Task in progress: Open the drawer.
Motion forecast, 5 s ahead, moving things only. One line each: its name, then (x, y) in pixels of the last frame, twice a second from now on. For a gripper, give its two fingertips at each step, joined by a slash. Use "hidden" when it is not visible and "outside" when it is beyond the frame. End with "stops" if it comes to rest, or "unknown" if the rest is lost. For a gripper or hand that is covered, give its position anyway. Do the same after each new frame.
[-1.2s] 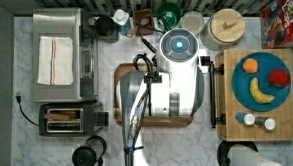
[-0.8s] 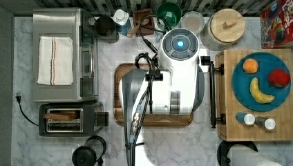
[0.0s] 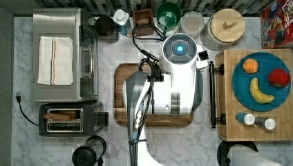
wooden drawer with black handle: (246, 95) (246, 95) (246, 95) (246, 95) (246, 95) (246, 95) (246, 95) (246, 95) (246, 95) (243, 95) (229, 95)
gripper: (183, 80)/(163, 69) (200, 87)/(179, 83) (223, 94)/(201, 89) (227, 88)/(206, 83) (224, 85)/(203, 81) (220, 87)/(200, 83) (217, 92)/(198, 88) (216, 93)/(197, 89) (216, 93)/(197, 88) (214, 92)/(196, 87) (197, 88)/(179, 82)

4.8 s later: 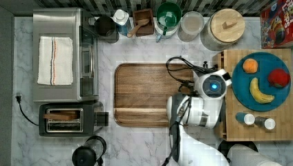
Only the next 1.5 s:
wooden drawer with black handle: (241, 95) (215, 95) (205, 95) (201, 95)
gripper: (208, 91)/(190, 85) (176, 85)/(159, 80) (166, 86)/(148, 83) (166, 86)/(149, 82)

